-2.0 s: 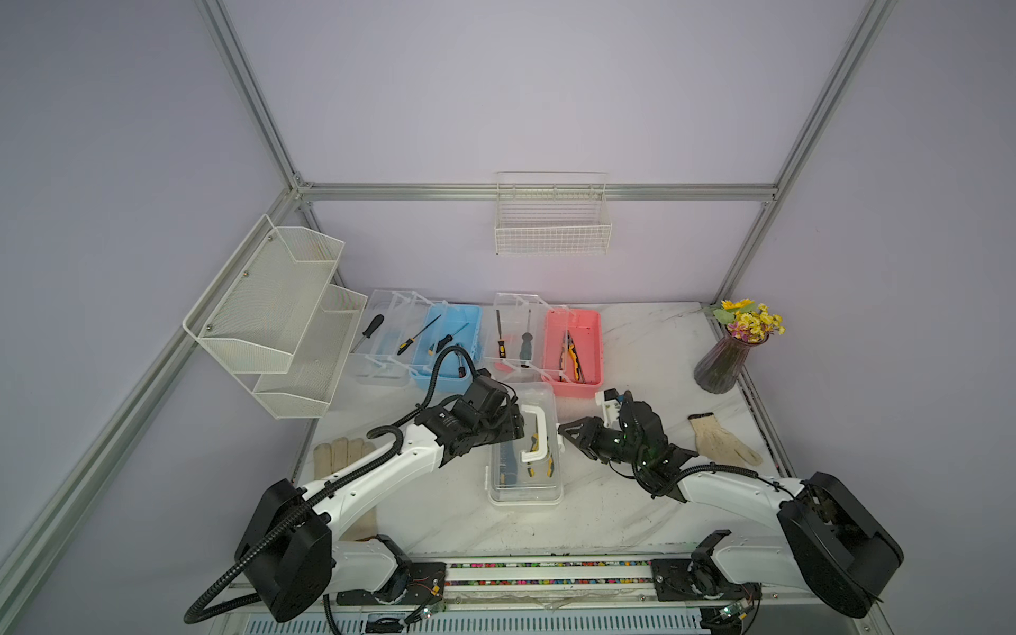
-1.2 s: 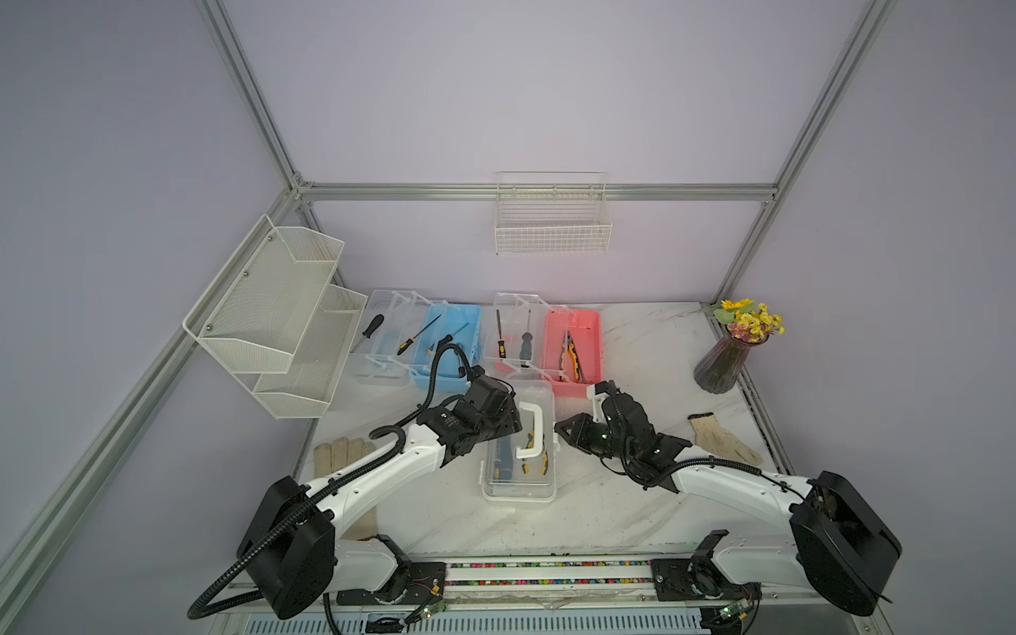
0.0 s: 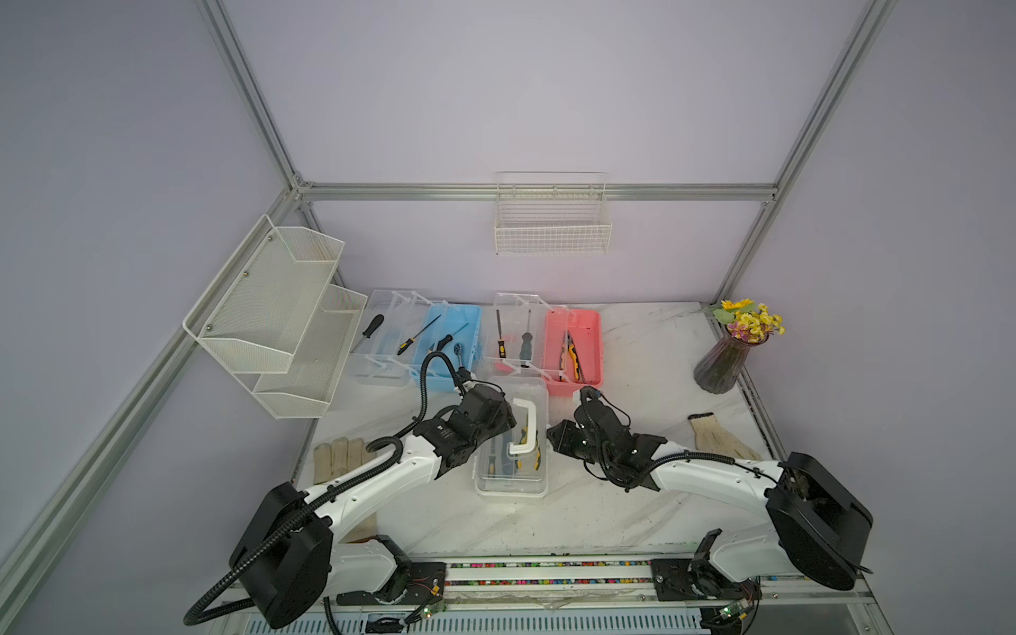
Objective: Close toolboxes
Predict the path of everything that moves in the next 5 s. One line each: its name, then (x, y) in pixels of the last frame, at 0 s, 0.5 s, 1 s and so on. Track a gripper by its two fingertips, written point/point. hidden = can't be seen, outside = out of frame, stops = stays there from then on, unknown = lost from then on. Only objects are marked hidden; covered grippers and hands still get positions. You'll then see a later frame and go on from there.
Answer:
clear toolbox with white handle: (513, 440) (518, 443) (530, 449) (532, 449) (530, 449) (529, 447) (531, 448) (543, 454) (543, 453) (553, 446) (597, 426)
robot's left gripper: (487, 421)/(512, 409) (491, 421)/(517, 409) (503, 429)/(530, 417) (505, 431)/(531, 419) (504, 430)/(531, 418) (510, 426)/(536, 416) (503, 426)/(534, 414) (510, 429)/(545, 415) (473, 397)/(509, 382) (472, 399)/(508, 386) (479, 398)/(515, 387)
robot's right gripper: (545, 435)/(551, 437) (551, 442)/(565, 449) (568, 430)/(576, 435) (575, 452)/(579, 454) (570, 462)/(575, 464) (564, 461)/(568, 461) (568, 452)/(581, 453) (550, 435)/(576, 437) (553, 454)/(582, 457) (567, 436)/(585, 439) (628, 421)/(646, 425)

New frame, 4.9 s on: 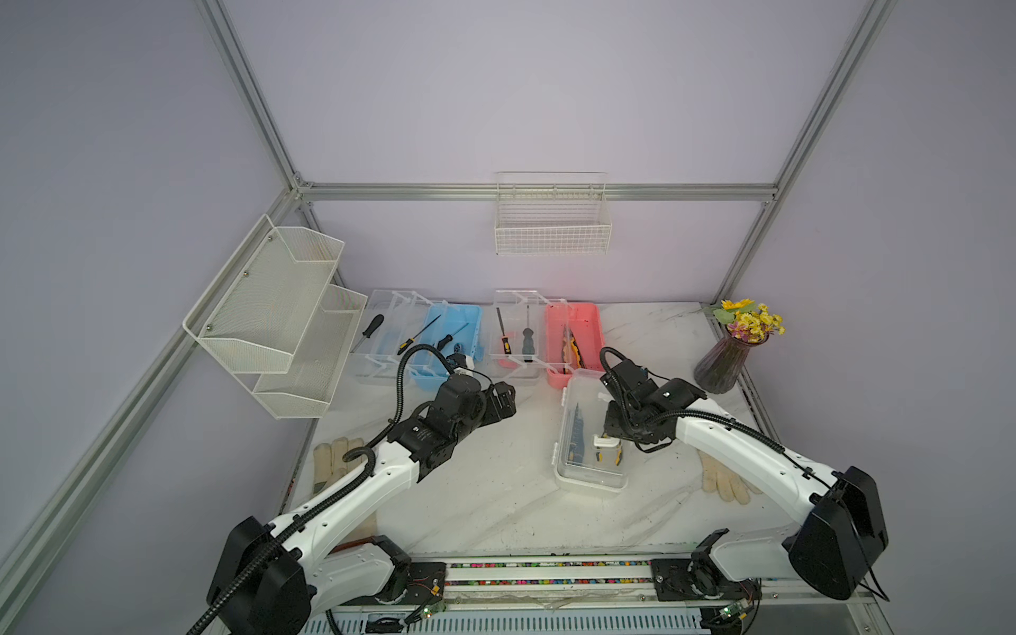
clear toolbox with white handle: (592, 432) (617, 404) (643, 377) (646, 370) stops
pink toolbox with clear lid: (548, 340) (548, 338) (549, 337) (549, 337) (549, 337) (549, 337) (551, 340) (548, 357) (536, 392) (529, 413) (529, 413)
robot's left gripper: (477, 401)/(513, 389) (483, 389)/(519, 380) (476, 384)/(511, 373) (476, 384)/(511, 374) (450, 390)/(486, 378) (441, 391)/(477, 378) (439, 394)/(476, 381) (429, 409)/(466, 395) (423, 438)/(455, 422) (425, 450)/(446, 437) (440, 448)/(458, 436)
robot's right gripper: (613, 425)/(631, 429) (674, 404)/(693, 409) (661, 350)/(669, 350) (656, 334)/(674, 334) (556, 356)/(576, 354) (564, 346)/(583, 348) (566, 348)/(572, 349) (570, 370)/(573, 370) (547, 424)/(559, 425) (580, 394)/(597, 398) (592, 416)/(606, 420)

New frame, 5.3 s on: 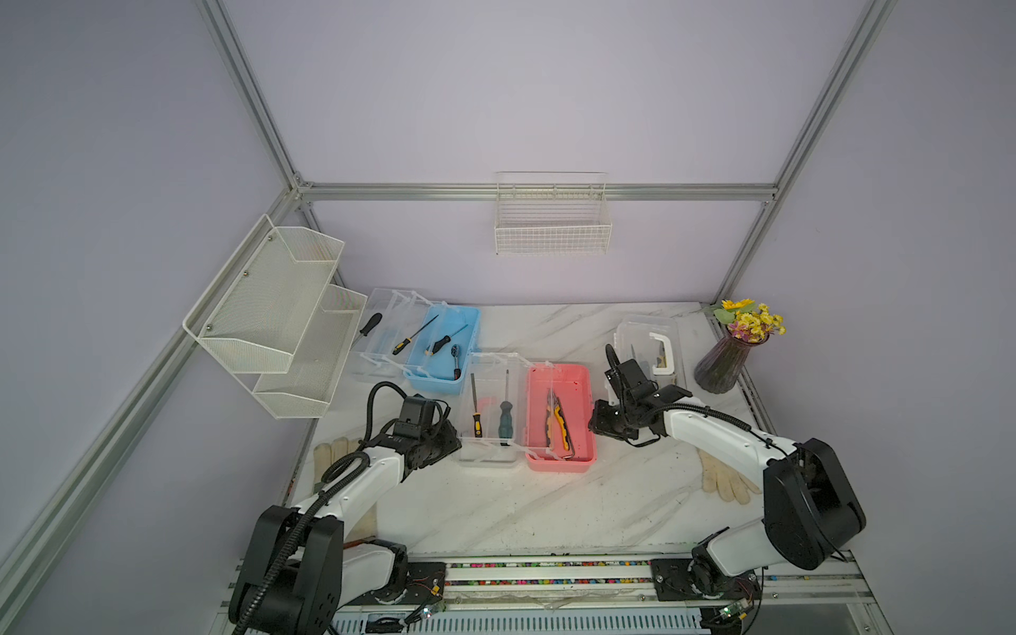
robot's left gripper: (447, 445)/(460, 436) (457, 439)/(460, 437) (459, 440)/(461, 439) (459, 439)/(460, 439) (466, 425)/(467, 425) (483, 410)/(484, 410) (544, 407)/(572, 415) (524, 391)/(567, 399) (490, 393)/(532, 394) (499, 406)/(539, 408) (498, 411)/(532, 409)
robot's right gripper: (590, 425)/(601, 428) (586, 428)/(594, 430) (591, 431)/(596, 431) (591, 438)/(596, 438) (585, 442)/(590, 442) (577, 441)/(582, 441) (562, 437)/(566, 437) (563, 435)/(582, 438) (583, 421)/(604, 424) (575, 422)/(596, 428) (569, 421)/(587, 430)

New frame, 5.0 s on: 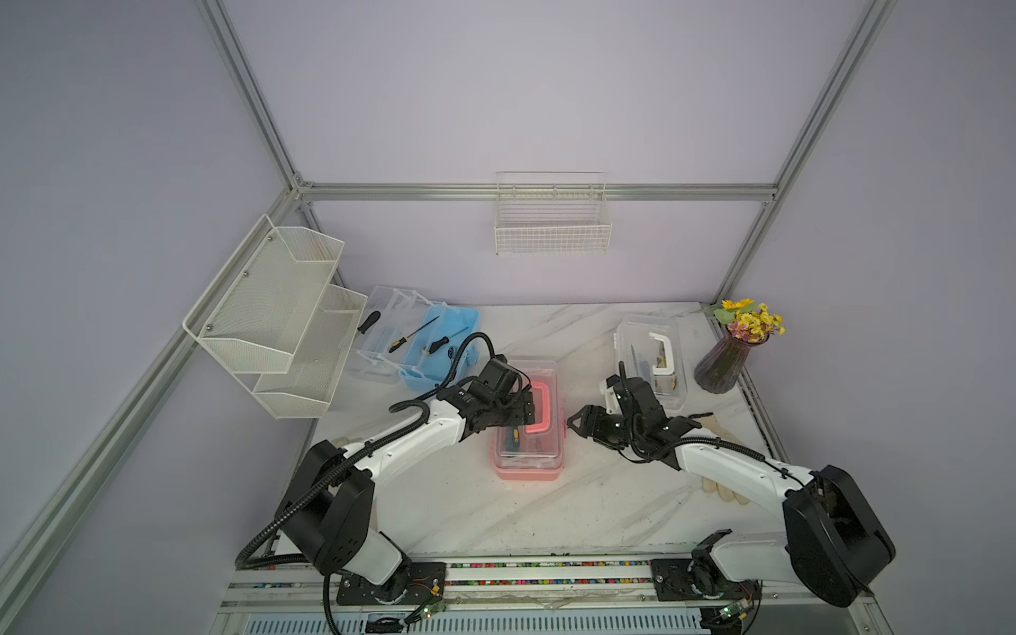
robot's left gripper: (498, 411)/(532, 409) (480, 417)/(506, 409) (479, 417)/(504, 409) (479, 417)/(504, 410) (479, 417)/(504, 409) (479, 418)/(507, 409) (484, 423)/(518, 415) stops
robot's right gripper: (569, 421)/(587, 430) (562, 429)/(577, 441) (555, 424)/(566, 437) (549, 417)/(557, 431) (546, 413)/(552, 428) (553, 410)/(563, 423) (551, 412)/(562, 425) (547, 416)/(559, 430) (550, 408)/(560, 420) (564, 404)/(575, 419) (564, 418)/(575, 435)

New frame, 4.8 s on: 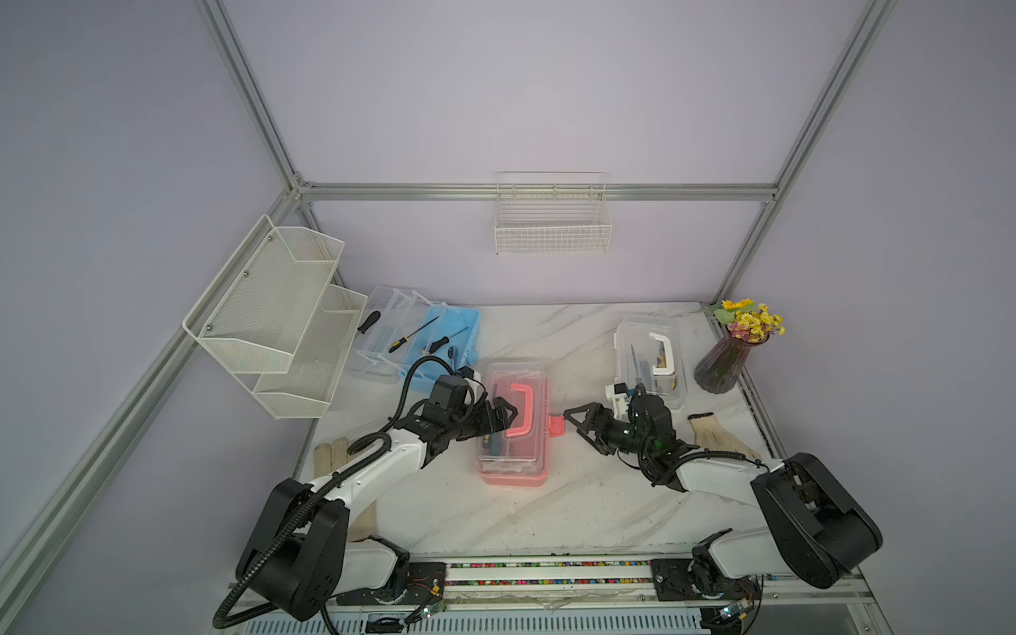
robot's right gripper: (565, 413)/(578, 429) (558, 417)/(567, 433) (549, 411)/(557, 428) (546, 406)/(553, 422) (546, 406)/(553, 422) (550, 402)/(560, 417) stops

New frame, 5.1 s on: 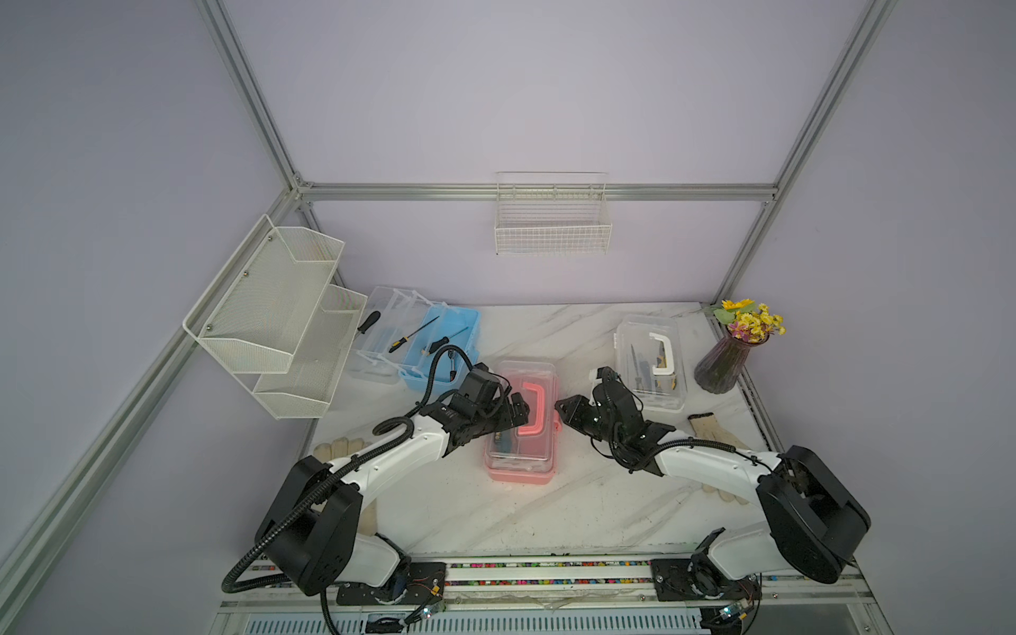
pink toolbox with clear lid: (522, 421) (522, 421) (522, 421) (521, 422) (526, 423) (529, 424) (530, 424) (533, 422) (544, 406) (558, 369) (566, 350)
robot's left gripper: (494, 421)/(529, 410) (495, 422)/(529, 410) (493, 425)/(528, 412) (494, 425)/(529, 413) (498, 426)/(533, 414) (499, 426)/(534, 414) (501, 426)/(536, 414) (504, 424)/(538, 412) (514, 407)/(548, 394) (532, 363)/(563, 351) (540, 342)/(569, 332)
robot's right gripper: (555, 406)/(561, 410) (555, 407)/(561, 410) (554, 421)/(561, 424) (553, 422)/(561, 426) (576, 412)/(583, 416) (574, 431)/(576, 432) (566, 423)/(568, 424) (565, 426)/(568, 427) (576, 394)/(590, 397) (638, 361)/(660, 370) (665, 360)/(689, 370)

